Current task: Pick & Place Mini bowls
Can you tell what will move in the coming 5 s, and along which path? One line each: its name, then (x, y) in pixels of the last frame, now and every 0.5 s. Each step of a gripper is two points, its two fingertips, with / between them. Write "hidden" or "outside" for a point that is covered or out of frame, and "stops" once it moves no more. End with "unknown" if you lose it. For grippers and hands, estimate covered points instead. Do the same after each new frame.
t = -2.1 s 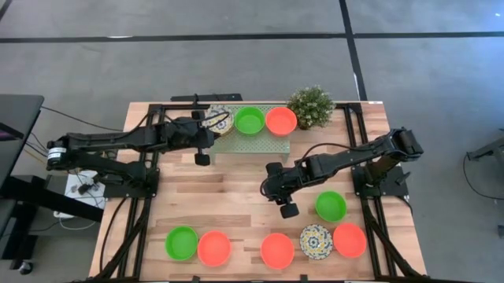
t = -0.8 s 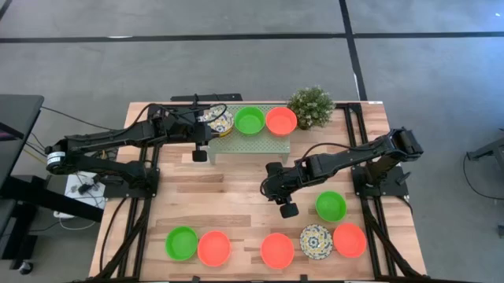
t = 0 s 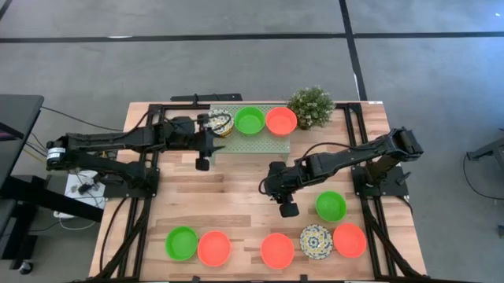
green bowl: (331, 207) (331, 207) (331, 207) (331, 207) (331, 207) (331, 207) (329, 207) (328, 207) (305, 189) (282, 171) (262, 147)
robot's left gripper: (226, 139)/(225, 146) (228, 162)/(227, 170) (225, 168)/(224, 175) (225, 169)/(223, 176) (226, 169)/(224, 176) (226, 169)/(224, 176) (226, 169)/(224, 176) (226, 169)/(224, 176) (226, 168)/(225, 176) (226, 170)/(225, 177) (224, 183)/(222, 190)
robot's right gripper: (271, 200)/(270, 194) (296, 196)/(298, 190) (309, 199)/(310, 193) (316, 205)/(318, 199) (317, 200)/(321, 196) (316, 205)/(321, 202) (311, 207)/(315, 204) (310, 207)/(314, 204) (311, 207)/(311, 206) (286, 205)/(286, 205) (264, 158)/(264, 158)

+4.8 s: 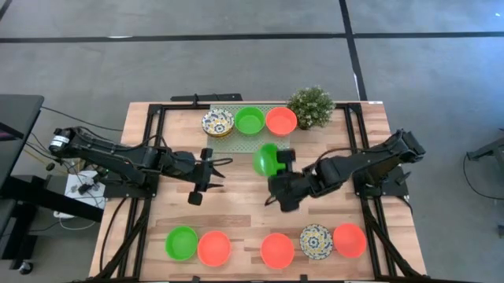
green bowl: (269, 160) (253, 127) (253, 116) stops
robot's right gripper: (271, 177)/(271, 177) (260, 142)/(260, 142) (260, 130)/(260, 130) (259, 129)/(259, 129) (261, 127)/(259, 124) (254, 136)/(253, 132) (261, 151)/(260, 147) (270, 165)/(269, 161) (277, 183)/(276, 179) (281, 217)/(280, 213) (278, 229)/(278, 226)

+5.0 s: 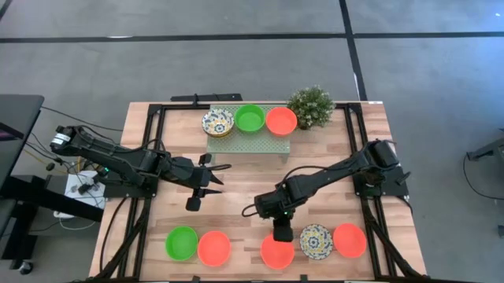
red bowl: (277, 251) (277, 251) (277, 251) (275, 249) (277, 238) (283, 196) (286, 132) (285, 107) (284, 112) (283, 118) (282, 122)
robot's right gripper: (278, 229)/(278, 226) (274, 237)/(275, 233) (275, 236)/(276, 229) (276, 233)/(277, 231) (272, 228)/(272, 227) (282, 183)/(282, 183) (292, 114)/(292, 114) (298, 94)/(298, 94) (294, 101)/(294, 101) (292, 108)/(292, 108) (290, 111)/(291, 110)

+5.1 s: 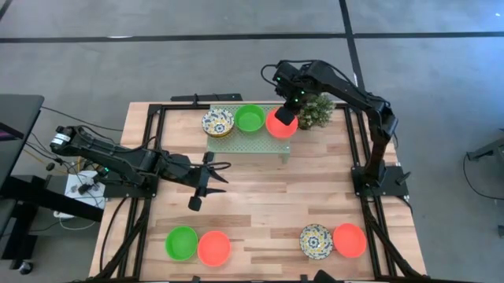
green bowl: (181, 243) (181, 243) (181, 243) (181, 243) (181, 243) (181, 243) (182, 242) (192, 235) (215, 211) (236, 164) (247, 127)
robot's left gripper: (228, 183)/(226, 191) (228, 183)/(226, 191) (228, 183)/(226, 191) (221, 200)/(218, 207) (196, 210)/(195, 216) (185, 220)/(184, 226) (188, 223)/(187, 228) (194, 226)/(194, 226) (219, 196)/(219, 197) (233, 151)/(233, 152) (242, 113)/(242, 113)
robot's right gripper: (290, 112)/(291, 110) (292, 116)/(293, 113) (287, 136)/(288, 133) (280, 174)/(280, 171) (281, 187)/(280, 184) (280, 195)/(279, 191) stops

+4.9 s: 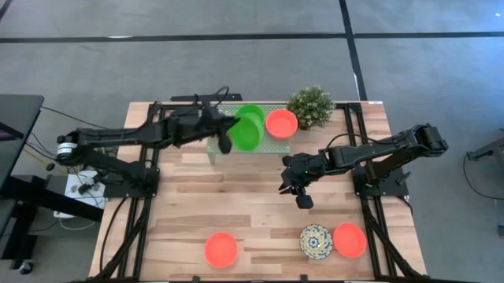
green bowl: (247, 132) (248, 108) (246, 108) (248, 113) (249, 114) (249, 115) (250, 116) (250, 116) (250, 117) (250, 122) (250, 123)
robot's left gripper: (240, 119)/(240, 119) (240, 96)/(240, 96) (238, 97)/(238, 97) (240, 103)/(241, 103) (240, 103)/(241, 104) (239, 101)/(242, 105) (241, 103)/(241, 103) (240, 103)/(241, 104) (241, 103)/(241, 103) (244, 109)/(244, 109) (244, 108)/(245, 110)

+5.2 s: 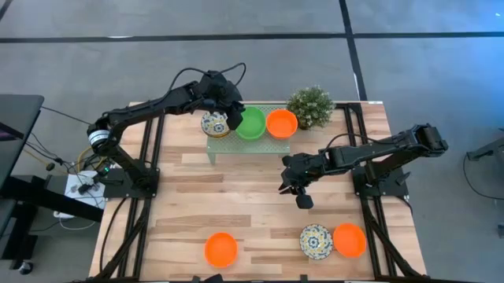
patterned ceramic bowl: (316, 241) (316, 241) (316, 241) (316, 241) (316, 241) (316, 241) (316, 241) (316, 241) (316, 242) (301, 237) (282, 224)
robot's left gripper: (243, 107)/(245, 110) (246, 113)/(246, 113) (244, 119)/(244, 119) (245, 115)/(246, 117) (241, 113)/(241, 116) (227, 161)/(226, 165) (220, 181)/(218, 185) (220, 180)/(219, 184) (221, 180)/(219, 184) (222, 178)/(220, 182) (223, 177)/(221, 182)
robot's right gripper: (280, 194)/(279, 191) (280, 194)/(279, 191) (280, 194)/(279, 191) (280, 194)/(279, 191) (277, 194)/(276, 191) (280, 195)/(280, 192) (297, 216)/(296, 213) (306, 228)/(305, 225) (308, 231)/(307, 228) (301, 229)/(301, 228) (275, 188)/(275, 187)

